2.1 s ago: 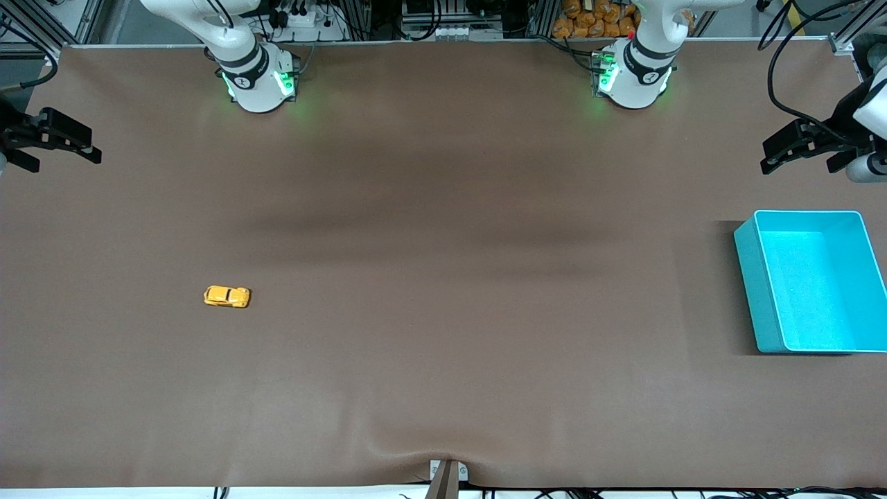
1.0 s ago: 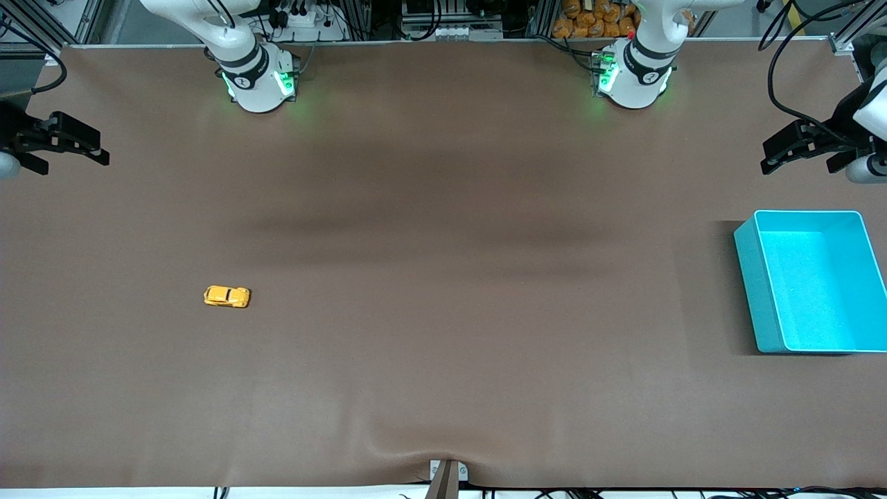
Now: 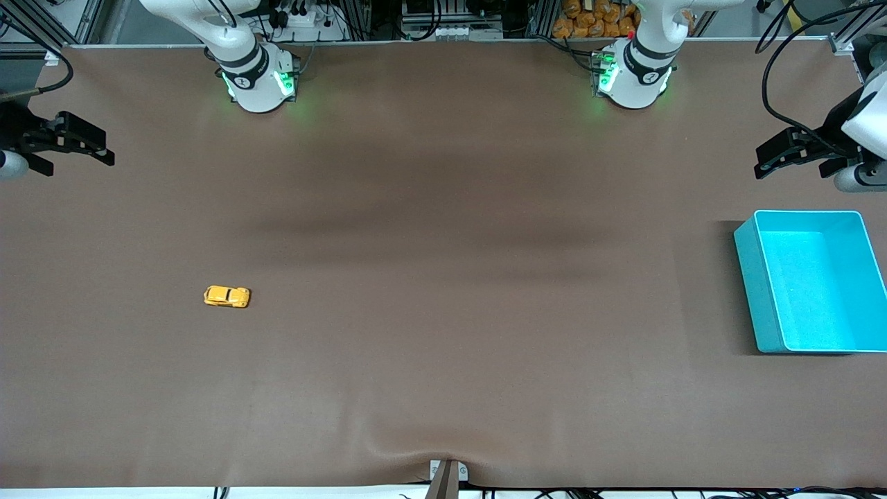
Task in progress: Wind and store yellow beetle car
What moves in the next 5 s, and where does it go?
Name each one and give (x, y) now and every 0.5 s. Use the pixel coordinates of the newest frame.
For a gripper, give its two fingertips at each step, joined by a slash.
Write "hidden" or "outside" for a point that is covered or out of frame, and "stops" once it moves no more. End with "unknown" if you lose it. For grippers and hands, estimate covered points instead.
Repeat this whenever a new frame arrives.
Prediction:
robot's right gripper: (55, 170)/(111, 160) (56, 171)/(113, 160) (55, 171)/(112, 160) (54, 172)/(111, 161) (53, 172)/(110, 162) (53, 172)/(111, 162) (55, 173)/(112, 160) (81, 198)/(132, 178) (115, 246)/(158, 216) (154, 286)/(181, 247) (185, 295)/(197, 256)

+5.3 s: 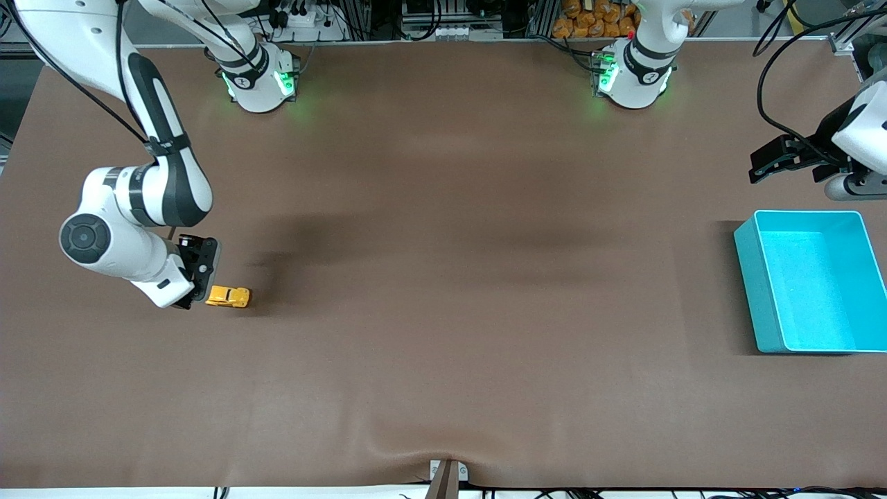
yellow toy beetle car: (227, 297) (227, 297) (227, 297) (227, 297) (227, 297) (219, 296) (203, 295) (194, 295) (187, 294) (180, 294) (173, 294)
robot's right gripper: (196, 296)/(206, 258) (209, 307)/(215, 275) (215, 311)/(220, 282) (218, 308)/(222, 285) (220, 305)/(223, 288) (213, 304)/(216, 288) (194, 303)/(197, 286) (186, 302)/(189, 286) (177, 302)/(180, 285) (173, 302)/(175, 285) (165, 301)/(168, 285)

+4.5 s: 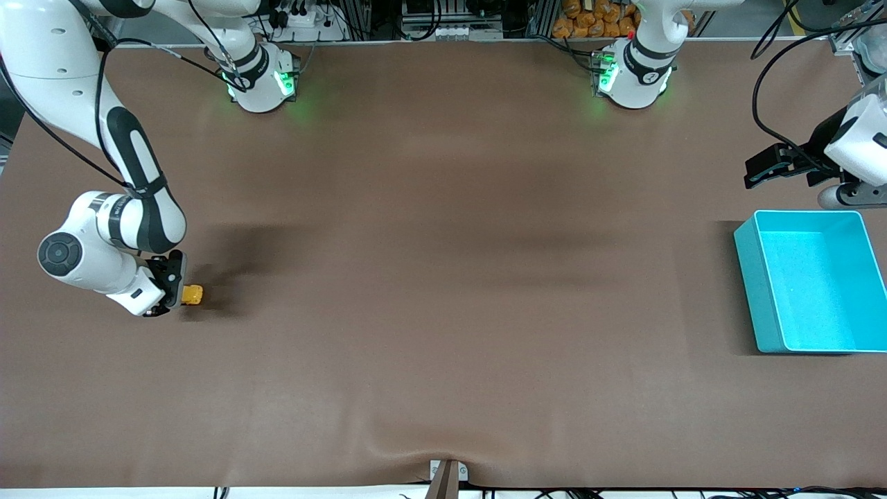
yellow toy beetle car: (180, 294) (174, 294) (217, 296) (305, 299) (405, 302) (558, 299) (645, 295) (668, 294) stops
robot's left gripper: (749, 183)/(806, 181) (749, 186)/(805, 183) (749, 187)/(805, 184) (748, 189)/(803, 182) (759, 195)/(811, 183) (756, 198)/(803, 180) (738, 217)/(773, 187) (710, 250)/(723, 213) (706, 286)/(702, 248) (696, 296)/(690, 260) (679, 306)/(676, 270)
robot's right gripper: (173, 302)/(175, 285) (165, 301)/(168, 285) (161, 303)/(165, 283) (132, 308)/(140, 270) (119, 300)/(128, 262) (113, 297)/(122, 258) (73, 288)/(89, 245) (13, 249)/(54, 206) (22, 196)/(77, 163) (12, 183)/(72, 158) (14, 173)/(78, 161)

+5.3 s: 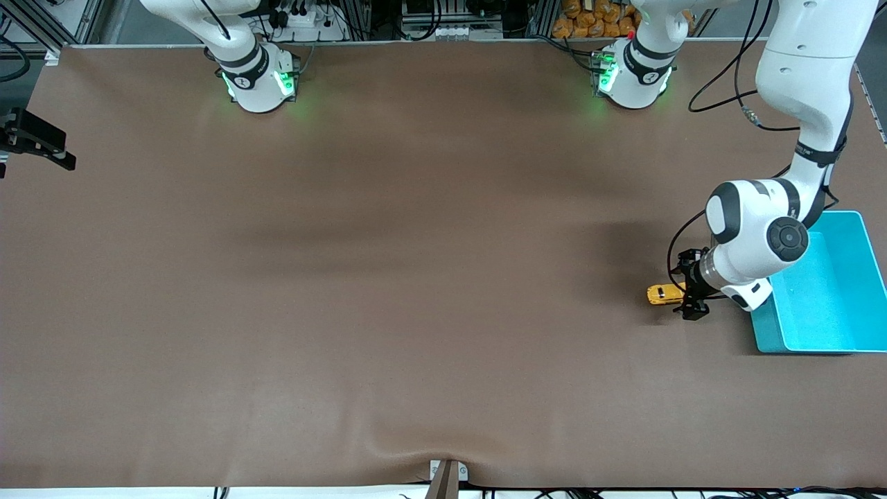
yellow toy beetle car: (671, 294) (671, 294) (673, 297) (691, 295) (727, 286) (771, 273) (815, 261) (826, 265) (827, 274) (819, 279) (811, 282)
robot's left gripper: (677, 310)/(674, 274) (665, 307)/(663, 280) (665, 308)/(663, 289) (680, 308)/(681, 288) (706, 292)/(712, 273) (756, 278)/(768, 261) (801, 260)/(818, 248) (806, 262)/(828, 255) (809, 268)/(832, 265) (802, 273)/(824, 272) (799, 274)/(821, 274)
robot's right gripper: (7, 172)/(72, 165) (22, 166)/(83, 161) (21, 160)/(82, 155) (20, 160)/(82, 155) (21, 160)/(82, 155) (21, 160)/(82, 155) (21, 159)/(83, 155) (20, 159)/(82, 154) stops

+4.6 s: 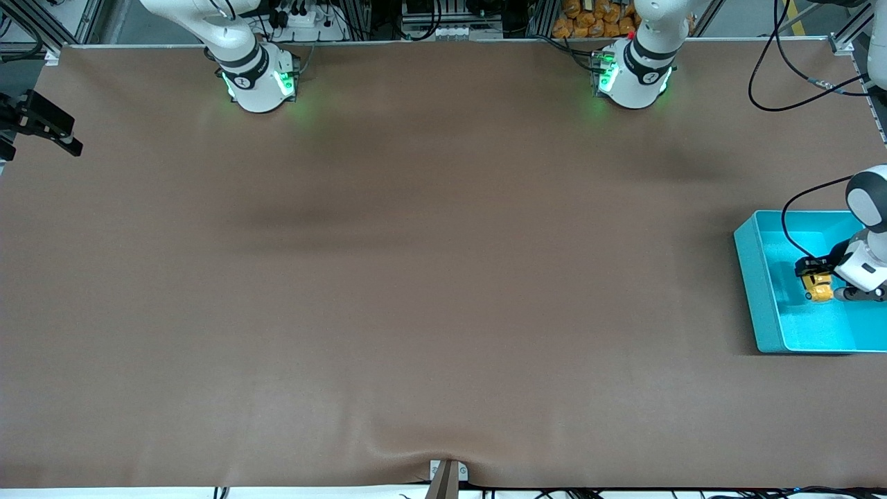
robot's left gripper: (799, 274)/(821, 273) (797, 275)/(819, 275) (790, 277)/(812, 277) (790, 281)/(831, 283) (813, 273)/(863, 276) (759, 254)/(811, 251) (744, 211)/(797, 205) (753, 165)/(810, 161) (761, 167)/(818, 163) (764, 180)/(822, 175) (762, 175)/(820, 174)
robot's right gripper: (16, 156)/(78, 151) (13, 155)/(77, 150) (14, 153)/(77, 148) (9, 150)/(74, 145) (14, 150)/(78, 145) (11, 149)/(75, 145) (12, 150)/(76, 146) outside/(61, 146) (11, 155)/(74, 152) (17, 161)/(79, 158) (24, 164)/(84, 163)

